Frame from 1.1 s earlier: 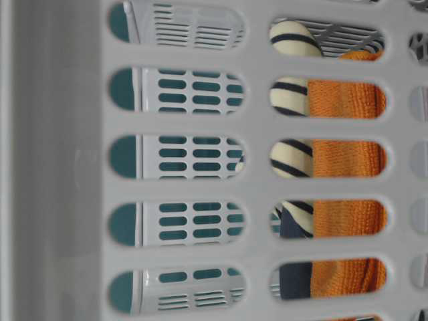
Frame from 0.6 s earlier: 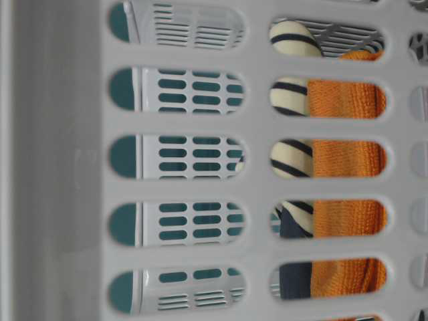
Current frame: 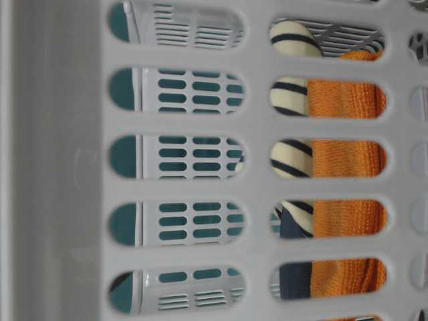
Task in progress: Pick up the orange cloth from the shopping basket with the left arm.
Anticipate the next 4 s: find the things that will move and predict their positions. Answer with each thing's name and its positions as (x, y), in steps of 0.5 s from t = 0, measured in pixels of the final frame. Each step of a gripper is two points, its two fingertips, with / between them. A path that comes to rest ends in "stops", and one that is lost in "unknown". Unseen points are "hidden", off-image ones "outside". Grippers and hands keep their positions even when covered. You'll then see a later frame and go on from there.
orange knitted cloth: (348, 185) (348, 185) (349, 186) (350, 186) (348, 187) (280, 186) (176, 185) hidden hidden
black robot gripper: (146, 261)/(127, 252) (221, 213)/(202, 201) (287, 192)/(274, 178) (346, 190)/(344, 174) (376, 188)/(380, 172) (293, 184)/(294, 172) (178, 183)/(178, 170) outside outside

